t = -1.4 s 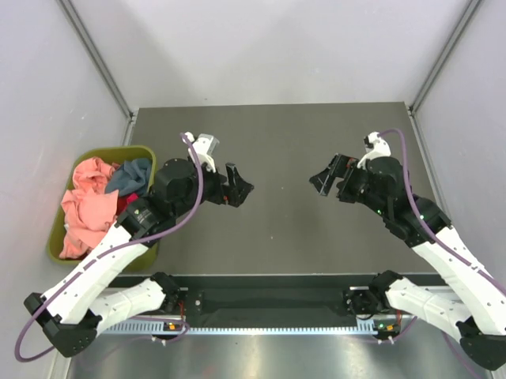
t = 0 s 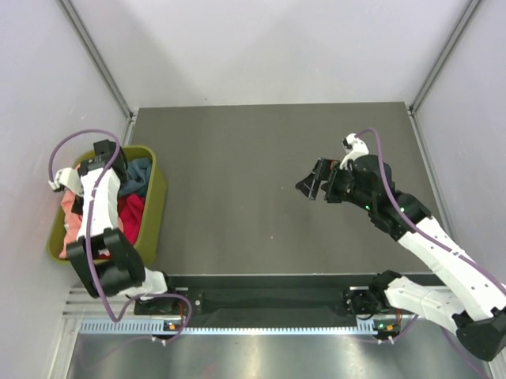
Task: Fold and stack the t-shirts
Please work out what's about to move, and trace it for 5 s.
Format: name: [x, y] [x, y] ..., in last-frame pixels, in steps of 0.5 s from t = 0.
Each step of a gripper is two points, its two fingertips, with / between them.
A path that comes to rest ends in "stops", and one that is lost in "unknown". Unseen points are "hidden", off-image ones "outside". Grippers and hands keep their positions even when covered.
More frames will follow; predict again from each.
salmon pink t-shirt: [89, 207] [107, 160] [125, 114] [272, 119] [324, 178] [328, 183] [330, 183] [327, 178] [333, 166] [340, 183] [333, 191]
robot's left gripper: [98, 223]/[102, 202] [101, 208]/[101, 208] [88, 116]/[88, 116] [265, 120]/[270, 119] [249, 183]/[261, 182] [267, 197]/[277, 196] [276, 205]/[283, 204] [273, 195]/[273, 195] [241, 130]/[241, 130] [237, 179]/[237, 179] [237, 174]/[239, 174]
robot's right gripper: [297, 185]/[321, 186] [294, 186]/[318, 188] [293, 184]/[317, 186] [303, 178]/[328, 181] [324, 187]/[350, 195] [380, 191]/[393, 204] [394, 186]/[404, 201] [401, 183]/[401, 183] [451, 121]/[451, 121] [433, 144]/[433, 144] [403, 136]/[403, 136]

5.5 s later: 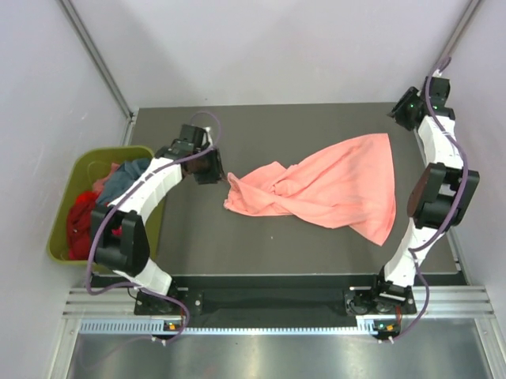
salmon pink t-shirt: [326, 186] [326, 186] [326, 186] [326, 186] [313, 137] [311, 143] [302, 184] stops
robot's left gripper: [219, 181]/[227, 180] [228, 180]/[236, 176] [236, 184]/[243, 181] [241, 185]/[241, 185] [240, 91]/[240, 91] [229, 157]/[229, 157] [218, 206]/[226, 203] [216, 216]/[224, 214] [212, 221]/[222, 218] [216, 216]/[219, 216] [215, 213]/[215, 213]
robot's right gripper: [387, 114]/[394, 120] [377, 196]/[384, 206] [374, 232]/[380, 243] [379, 233]/[379, 233] [425, 101]/[425, 101] [413, 149]/[413, 149] [399, 211]/[399, 212] [395, 208]/[396, 209] [392, 209]/[392, 209] [391, 208]/[391, 208] [390, 212]/[395, 218]

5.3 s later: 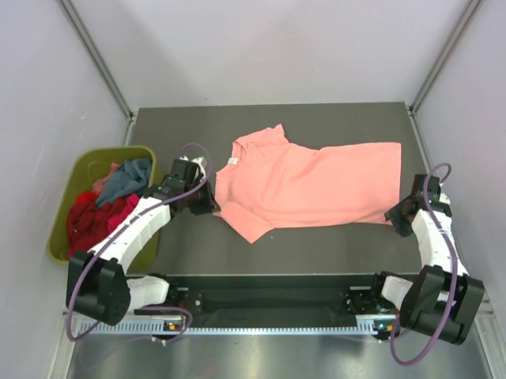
salmon pink t-shirt: [302, 184] [302, 179] [302, 180] [302, 180] [302, 180] [302, 180] [302, 177] [298, 173] [286, 191] [298, 208] [278, 100]
robot's left gripper: [219, 209]/[219, 209] [217, 193]/[217, 193] [223, 199]/[223, 199] [221, 198]/[221, 198] [221, 198]/[221, 198] [221, 198]/[221, 198] [221, 195]/[221, 195] [215, 150]/[215, 150] [156, 157]/[156, 157] [201, 109]/[201, 109] [183, 24]/[183, 24]
robot's right gripper: [390, 221]/[396, 229] [393, 218]/[399, 226] [393, 217]/[397, 224] [397, 208]/[401, 214] [398, 206]/[402, 211] [394, 211]/[396, 214] [402, 205]/[402, 205] [428, 175]/[428, 175] [458, 193]/[458, 193] [417, 130]/[417, 130] [417, 43]/[417, 43]

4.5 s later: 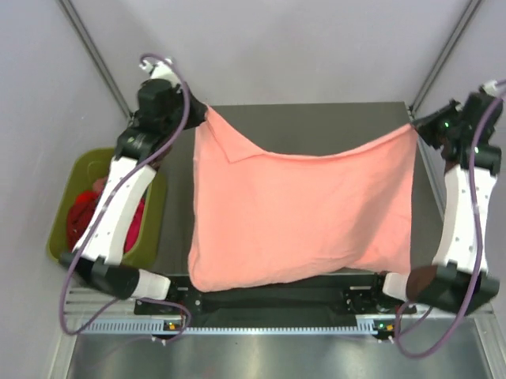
salmon pink t-shirt: [299, 209] [277, 93] [282, 141] [291, 173] [299, 191] [299, 185] [300, 180] stops
robot's left gripper: [204, 106]/[204, 106] [180, 23]/[180, 23] [197, 161]/[197, 161] [211, 227]/[211, 227] [212, 222]/[212, 222] [220, 189]/[220, 189] [219, 177]/[219, 177] [214, 177]/[214, 177] [215, 177]/[215, 177] [215, 175]/[215, 175] [217, 173]/[217, 173]
robot's right gripper: [413, 123]/[413, 123] [419, 44]/[419, 44] [399, 144]/[399, 144] [404, 221]/[404, 221] [402, 223]/[402, 223] [399, 219]/[399, 219] [403, 209]/[403, 209] [402, 205]/[402, 205] [398, 200]/[398, 200] [397, 195]/[397, 195] [396, 189]/[397, 190]

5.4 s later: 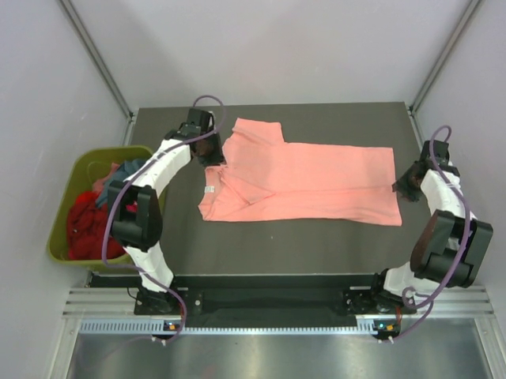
robot's left gripper: [222, 164]/[226, 163] [228, 208]/[231, 207] [216, 202]/[219, 201] [216, 176]/[225, 174] [218, 168]/[226, 166] [225, 172]/[226, 171] [232, 163]/[232, 163] [236, 161]/[236, 161] stops
robot's right gripper: [395, 192]/[400, 196] [389, 220]/[393, 225] [398, 225]/[402, 229] [400, 207]/[406, 211] [314, 183]/[322, 184] [275, 184]/[282, 183] [258, 191]/[265, 188] [247, 195]/[253, 190] [247, 197]/[253, 192] [254, 192]/[254, 192] [266, 181]/[266, 181]

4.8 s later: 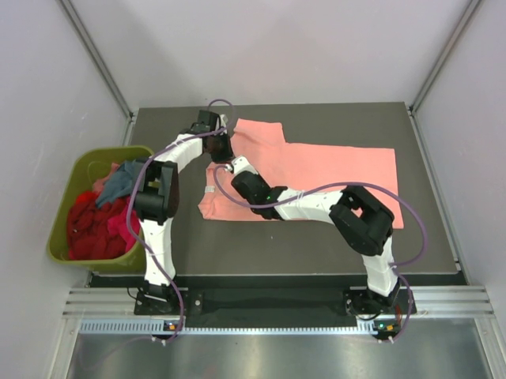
robot's left gripper: [237, 162]/[237, 162] [236, 162]/[236, 162] [235, 161]/[235, 161] [235, 157]/[235, 157] [222, 154]/[229, 153] [229, 194]/[235, 192] [220, 204]/[227, 202] [211, 203]/[218, 201] [212, 187]/[218, 186] [207, 217]/[208, 216] [193, 211]/[197, 211]
robot's right gripper: [260, 185]/[260, 185] [269, 177]/[269, 177] [275, 171]/[275, 171] [275, 169]/[275, 169] [285, 174]/[288, 173] [348, 189]/[351, 189] [382, 217]/[385, 218] [391, 218]/[395, 221] [395, 212]/[400, 216] [385, 213]/[388, 216] [386, 216]/[390, 218]

